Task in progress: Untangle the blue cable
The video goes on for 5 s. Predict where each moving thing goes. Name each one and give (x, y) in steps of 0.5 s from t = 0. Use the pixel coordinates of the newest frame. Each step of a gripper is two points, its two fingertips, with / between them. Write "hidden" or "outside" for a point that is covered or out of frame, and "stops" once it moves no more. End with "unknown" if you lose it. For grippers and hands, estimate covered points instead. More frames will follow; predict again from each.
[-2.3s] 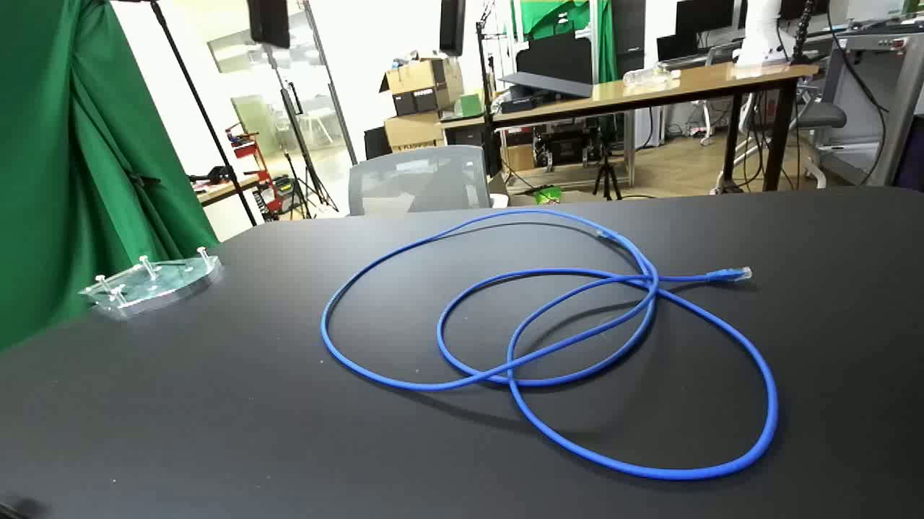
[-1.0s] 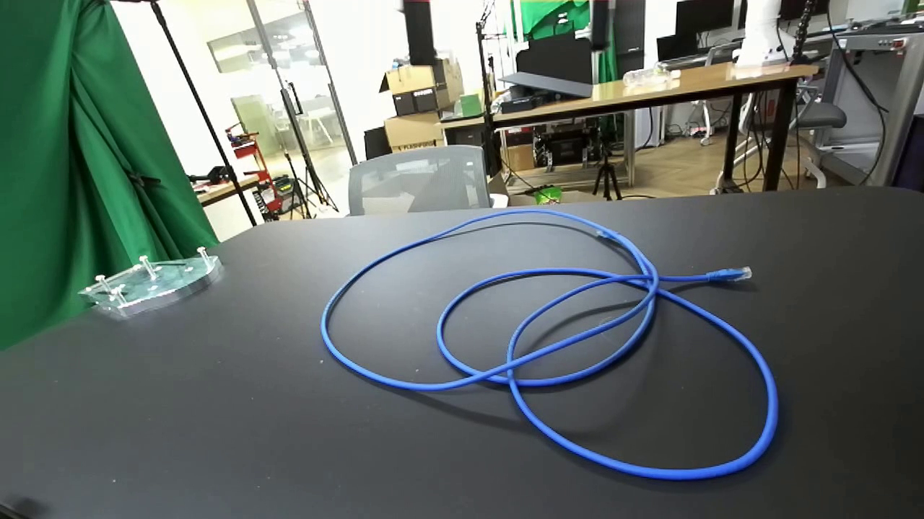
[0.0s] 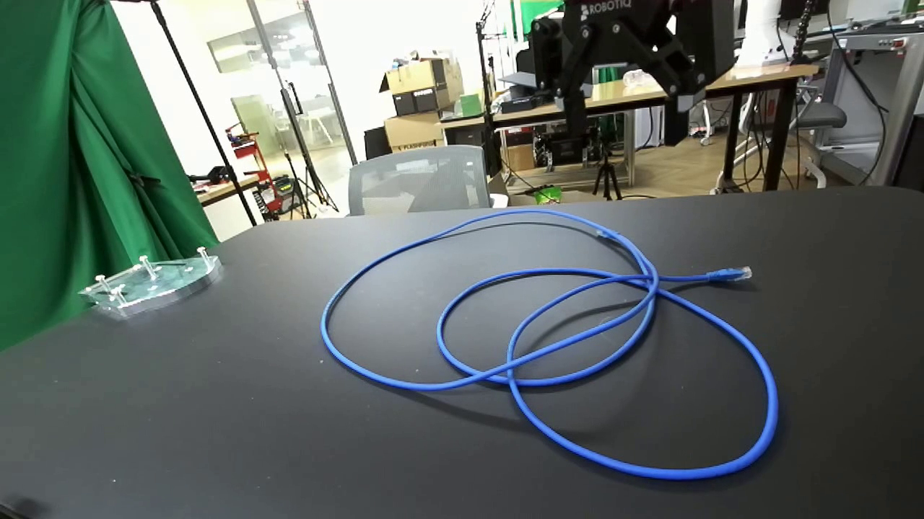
blue ethernet cable: (563, 343) (563, 343) (563, 343) (563, 343) (563, 343) (563, 343) (563, 343) (563, 343) (563, 343) (583, 352) (587, 347)
black Robotiq gripper: (577, 136)/(674, 144) (577, 191)/(672, 210) (584, 224)/(679, 245) (593, 248)/(689, 264) (587, 249)/(676, 264) (576, 245)/(656, 258) (564, 247)/(634, 261) (554, 263)/(611, 278) (562, 288)/(601, 300) (589, 294)/(607, 300) (580, 284)/(588, 286)

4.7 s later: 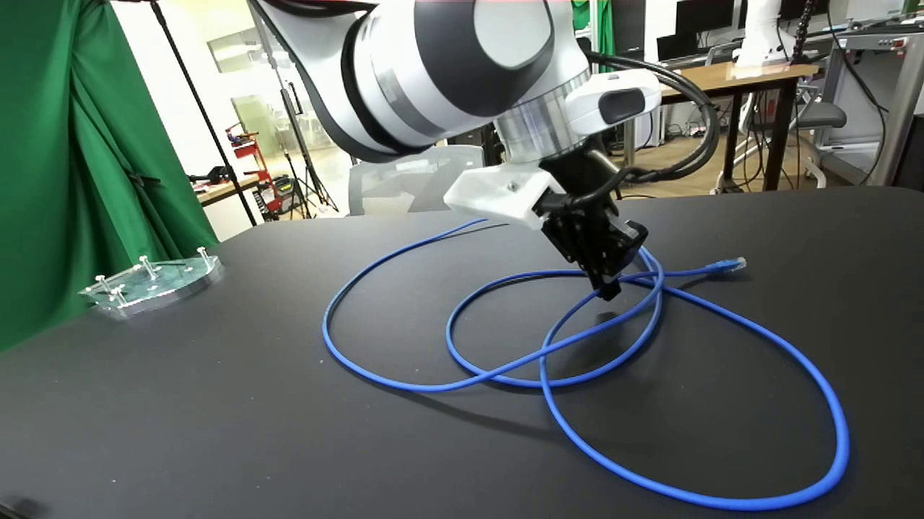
blue ethernet cable: (593, 356) (581, 340) (512, 325) (472, 364) (522, 318) (524, 311) (471, 327) (463, 341) (489, 335) (518, 328) (531, 332)
black Robotiq gripper: (603, 296)/(611, 298) (560, 274)/(567, 275) (499, 270)/(506, 270) (469, 274)/(479, 272) (488, 185)/(497, 183) (491, 172)/(501, 170) (417, 177)/(430, 177) (406, 202)/(418, 203) (480, 184)/(491, 184) (559, 164)/(571, 161) (648, 178)/(661, 176)

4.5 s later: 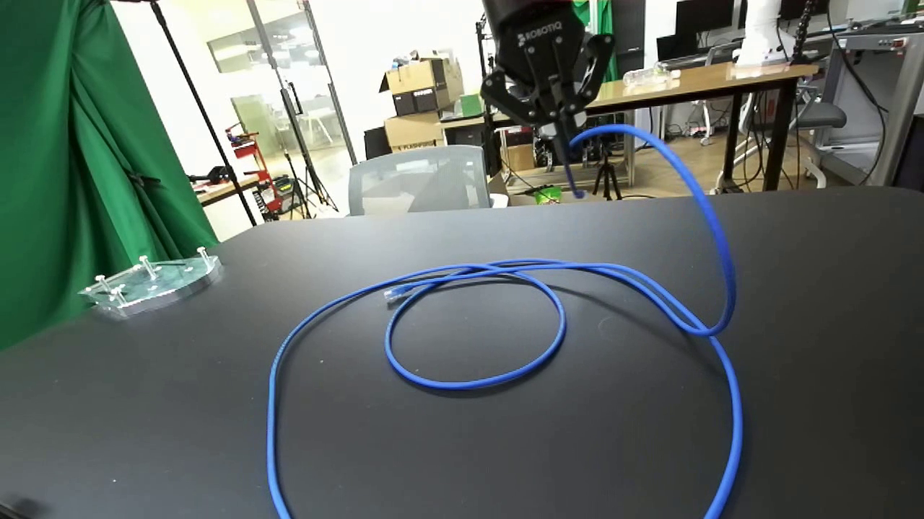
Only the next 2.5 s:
blue ethernet cable: (520, 327) (531, 332) (537, 334) (525, 327) (510, 348) (508, 353)
black Robotiq gripper: (564, 163)/(576, 160) (654, 180)/(667, 177) (719, 194)/(743, 189) (711, 199)/(775, 187) (640, 148)/(722, 113) (569, 153)/(640, 118)

